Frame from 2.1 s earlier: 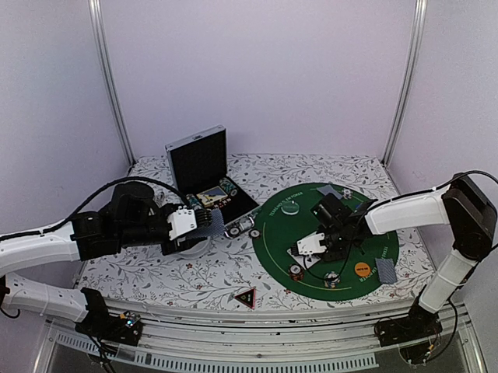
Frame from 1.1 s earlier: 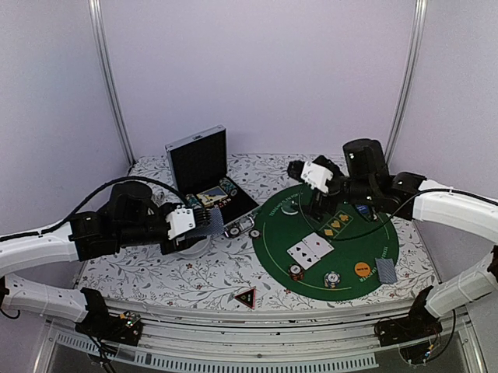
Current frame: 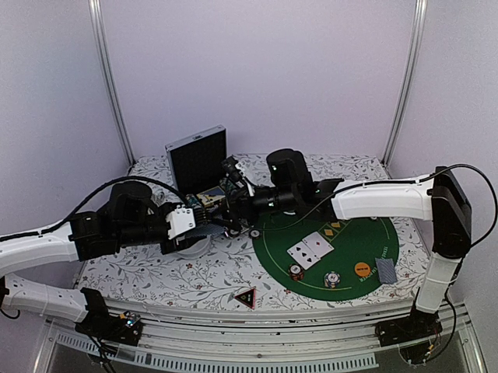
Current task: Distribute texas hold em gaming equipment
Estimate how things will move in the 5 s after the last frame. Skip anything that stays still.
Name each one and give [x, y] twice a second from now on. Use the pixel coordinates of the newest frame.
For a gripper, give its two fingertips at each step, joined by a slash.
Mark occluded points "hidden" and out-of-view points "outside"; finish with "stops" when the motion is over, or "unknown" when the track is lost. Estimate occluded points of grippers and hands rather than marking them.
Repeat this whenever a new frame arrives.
queen face card: [207, 221] [208, 221] [214, 220] [222, 207] [264, 194] [313, 195] hidden hidden [328, 233] stops
robot's right gripper: [208, 219]/[222, 206] [214, 217]/[223, 208] [219, 216]/[222, 213] [226, 211]/[227, 211] [271, 163]/[272, 162] [315, 194]/[315, 193] [322, 222]/[322, 221] [327, 238]/[327, 237] [334, 236]/[333, 235] stops

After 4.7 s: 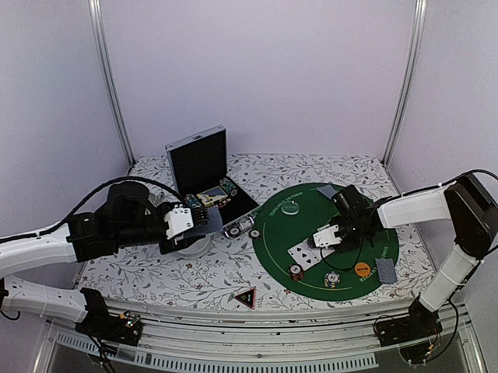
blue-backed playing card: hidden hidden hidden hidden hidden [206, 221] [207, 220] [209, 219] [237, 203] [289, 170] [324, 180]
robot's right gripper: [335, 239]/[334, 237] [335, 240]/[333, 235] [342, 246]/[337, 232] [315, 185]/[327, 157] [234, 190]/[247, 176] [208, 222]/[220, 209] [213, 219]/[221, 211] [218, 216]/[222, 212] [225, 213]/[226, 213] [261, 168]/[262, 168] [346, 206]/[347, 206]

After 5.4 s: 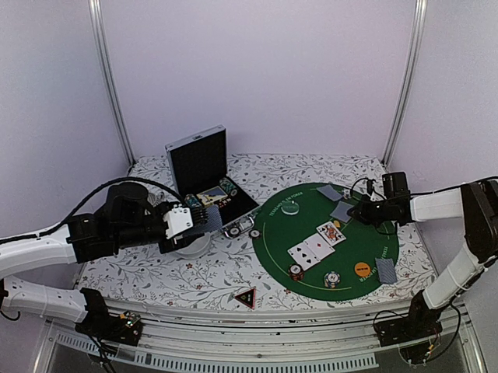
blue-backed playing card: hidden hidden hidden hidden hidden [205, 219] [208, 217] [230, 205] [311, 172] [344, 194] [351, 209]
robot's right gripper: [348, 212]/[349, 213] [347, 220]/[347, 221] [346, 218]/[352, 223] [324, 183]/[347, 189] [217, 215]/[230, 197] [208, 216]/[219, 204] [215, 214]/[220, 208] [224, 205]/[225, 204] [308, 164]/[309, 164] [360, 207]/[361, 207] [358, 208]/[359, 208]

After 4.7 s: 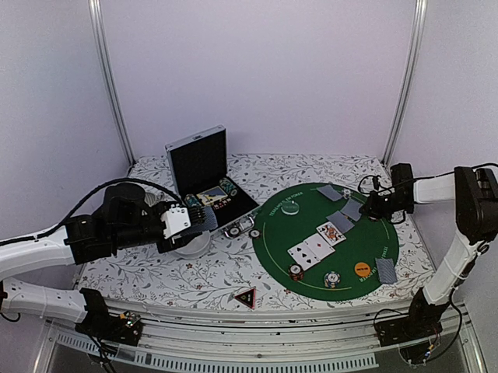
blue-backed card deck: [200, 220] [200, 220] [200, 220] [212, 231] [231, 242] [214, 226] [193, 210] [192, 222] stops
black and red triangular marker: [247, 298] [247, 298] [247, 298] [247, 298] [247, 298] [247, 298] [247, 298] [247, 298] [247, 298] [245, 291] [308, 255]
robot's left gripper: [195, 212]/[200, 233] [195, 212]/[200, 233] [195, 212]/[200, 233] [211, 222]/[215, 243] [227, 242]/[232, 260] [220, 232]/[230, 248] [186, 213]/[199, 226] [186, 225]/[198, 238] stops
robot's right gripper: [360, 210]/[361, 210] [358, 208]/[358, 209] [359, 207]/[366, 210] [350, 178]/[376, 181] [330, 163]/[354, 162] [282, 211]/[300, 199] [235, 291]/[255, 266] [241, 306]/[257, 283] [243, 303]/[254, 287] [241, 298]/[253, 281] [283, 242]/[299, 232]

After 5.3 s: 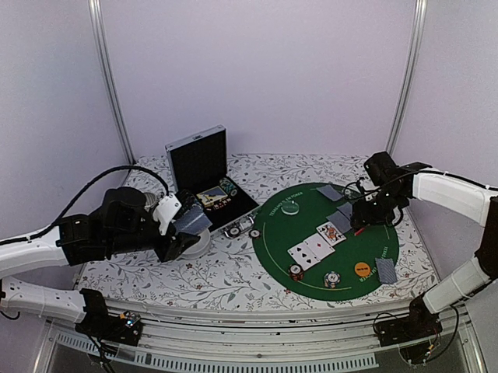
blue-backed card deck: [191, 221] [191, 221] [196, 220] [201, 224] [235, 257] [242, 268] [245, 273] stops
black and red triangular marker: [360, 227] [366, 236] [368, 242] stops
robot's left gripper: [187, 223]/[198, 238] [187, 221]/[197, 237] [191, 219]/[201, 235] [197, 223]/[206, 239] [230, 256]/[238, 270] [234, 267]/[244, 283] [233, 269]/[248, 295] [210, 196]/[232, 220] [106, 164]/[136, 163] [106, 199]/[133, 197] [111, 191]/[139, 191]
robot's right gripper: [351, 225]/[368, 223] [360, 234]/[376, 233] [362, 241]/[378, 241] [356, 239]/[384, 239] [355, 209]/[382, 211] [339, 214]/[365, 211] [338, 214]/[364, 211] [344, 180]/[367, 178] [381, 172]/[406, 172] [382, 196]/[406, 196] [376, 196]/[400, 193]

